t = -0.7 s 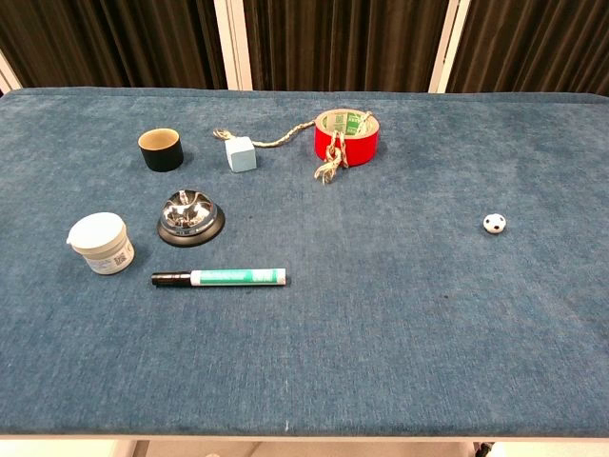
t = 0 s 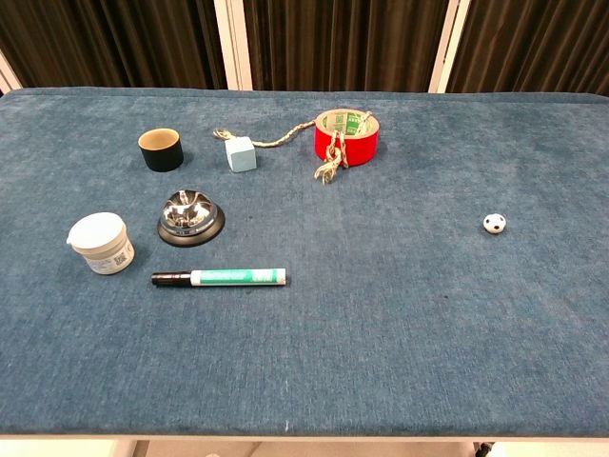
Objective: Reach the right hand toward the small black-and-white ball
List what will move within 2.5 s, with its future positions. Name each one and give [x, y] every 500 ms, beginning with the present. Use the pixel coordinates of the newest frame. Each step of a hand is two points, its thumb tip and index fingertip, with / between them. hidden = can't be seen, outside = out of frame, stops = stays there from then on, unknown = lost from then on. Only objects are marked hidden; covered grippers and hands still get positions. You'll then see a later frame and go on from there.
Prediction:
five-fingered robot hand: outside outside [560, 234]/[531, 189] [517, 240]/[496, 207] [497, 239]/[482, 217] [492, 237]/[481, 221]

